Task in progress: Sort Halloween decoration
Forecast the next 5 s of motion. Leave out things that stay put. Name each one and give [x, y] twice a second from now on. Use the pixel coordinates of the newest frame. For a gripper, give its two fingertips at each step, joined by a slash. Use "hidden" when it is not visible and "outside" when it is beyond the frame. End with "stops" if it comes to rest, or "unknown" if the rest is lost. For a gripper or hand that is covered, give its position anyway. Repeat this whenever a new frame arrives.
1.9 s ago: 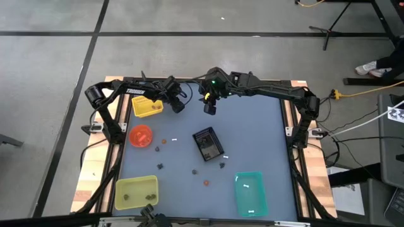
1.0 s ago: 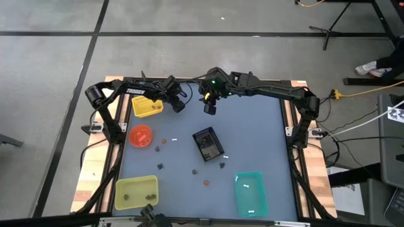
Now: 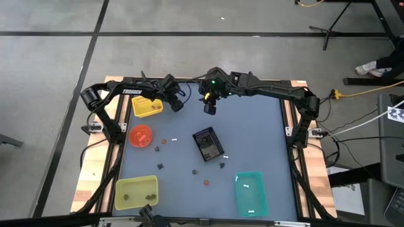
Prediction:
robot's left gripper: [176, 98]/[177, 99] [176, 97]/[178, 99] [175, 99]/[178, 101] [177, 99]/[177, 100] [177, 100]/[177, 100] [177, 96]/[177, 96] [168, 93]/[168, 94] [149, 101]/[150, 102] [151, 104]/[154, 108] [164, 110]/[166, 114] [167, 132]/[167, 137]
robot's right gripper: [200, 100]/[201, 94] [200, 100]/[201, 94] [200, 100]/[201, 94] [200, 100]/[201, 94] [200, 100]/[201, 94] [200, 100]/[201, 94] [200, 100]/[201, 94] [200, 100]/[201, 94] [200, 100]/[201, 94] [208, 105]/[208, 99] [221, 130]/[220, 124]

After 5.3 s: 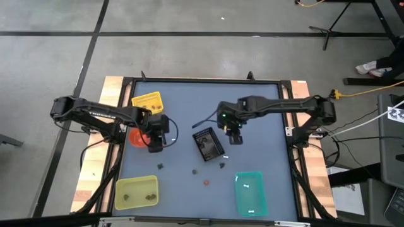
robot's left gripper: [162, 137]/[162, 142] [164, 138]/[165, 145] [165, 139]/[165, 146] [164, 139]/[165, 146] [164, 140]/[165, 144] [164, 141]/[164, 144] [165, 140]/[165, 143] [168, 138]/[168, 141] [141, 134]/[142, 137] [139, 133]/[141, 139] [144, 133]/[146, 141]

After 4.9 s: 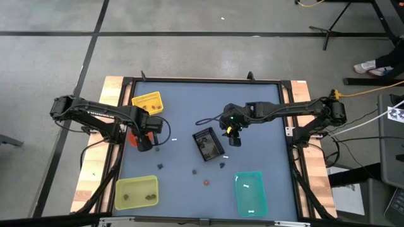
robot's left gripper: [142, 132]/[144, 140] [156, 133]/[158, 141] [163, 141]/[161, 149] [160, 146]/[158, 154] [160, 147]/[157, 155] [159, 148]/[158, 154] [159, 149]/[158, 153] [159, 149]/[158, 152] [165, 150]/[165, 152] [160, 173]/[159, 175] [147, 184]/[148, 187]

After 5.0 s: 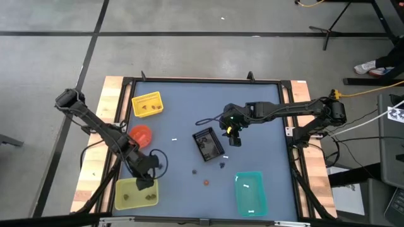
gray miniature skull: [194, 172] [194, 172] [194, 172] [194, 172] [194, 172] [194, 172] [194, 172] [194, 172] [192, 168] [176, 162] hidden
robot's left gripper: [147, 184]/[148, 187] [147, 182]/[149, 187] [160, 173]/[161, 179] [185, 156]/[185, 164] [199, 166]/[198, 173] [196, 168]/[196, 175] [196, 170]/[195, 175] [196, 170]/[195, 174] [195, 169]/[195, 172] [179, 158]/[179, 161] [150, 186]/[150, 189]

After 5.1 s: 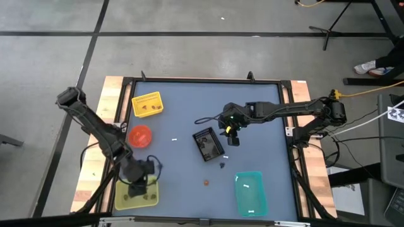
robot's left gripper: [146, 189]/[146, 192] [135, 186]/[137, 190] [140, 181]/[143, 187] [149, 176]/[152, 181] [160, 163]/[163, 169] [167, 149]/[169, 155] [168, 146]/[171, 152] stops
robot's right gripper: [220, 135]/[220, 129] [220, 135]/[220, 129] [220, 135]/[220, 129] [225, 136]/[225, 131] [230, 143]/[230, 138] [233, 157]/[233, 151] [233, 158]/[233, 152] [226, 160]/[227, 154] stops

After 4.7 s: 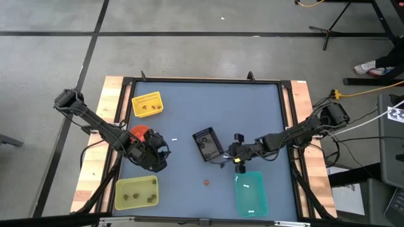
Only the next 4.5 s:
small white bone: [226, 157] [226, 157] [226, 157] [226, 157] [226, 157] [226, 157] [225, 157] [229, 157] [233, 162] [239, 180]
robot's right gripper: [226, 158]/[226, 152] [226, 158]/[225, 152] [227, 159]/[225, 154] [227, 159]/[225, 154] [227, 159]/[225, 154] [226, 157]/[226, 156] [226, 157]/[226, 156] [230, 157]/[230, 156] [234, 162]/[234, 161] [243, 185]/[243, 184]

